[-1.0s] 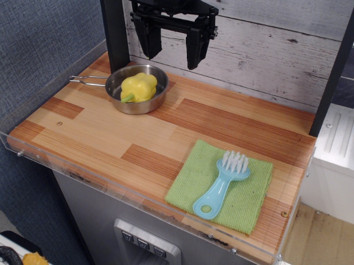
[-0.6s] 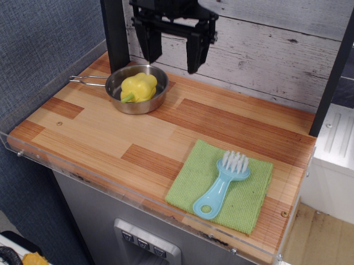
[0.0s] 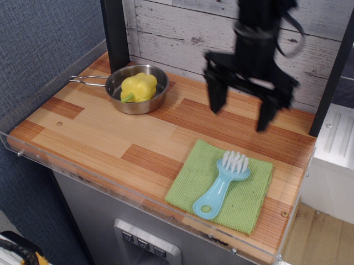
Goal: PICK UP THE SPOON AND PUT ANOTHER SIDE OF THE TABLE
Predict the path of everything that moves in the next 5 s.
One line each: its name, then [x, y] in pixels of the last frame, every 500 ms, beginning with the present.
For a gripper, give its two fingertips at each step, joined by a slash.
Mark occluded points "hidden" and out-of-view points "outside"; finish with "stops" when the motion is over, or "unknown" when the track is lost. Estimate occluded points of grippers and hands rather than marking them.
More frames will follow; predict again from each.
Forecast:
light blue brush: [223, 183] [222, 183] [221, 183] [218, 180] [216, 178] [215, 164] [211, 136] [138, 110] [46, 113] [34, 109] [59, 104]
black robot gripper: [215, 113]/[260, 131] [214, 135]/[256, 157] [213, 158]/[253, 183] [205, 161]/[243, 185] [200, 164]/[238, 187] [201, 149]/[229, 164] [199, 121]/[223, 133] [134, 93]/[154, 103] [43, 97]/[60, 106] [33, 94]/[48, 103] [60, 89]/[74, 98]

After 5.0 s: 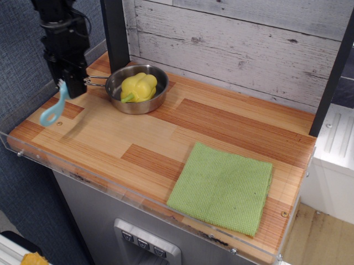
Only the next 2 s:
light blue brush: [59, 104] [66, 111] [82, 119] stops
black robot gripper: [60, 89]/[74, 98] [67, 98]/[80, 107] [61, 89]/[84, 104] [89, 56]/[120, 69] [137, 41]/[176, 51]

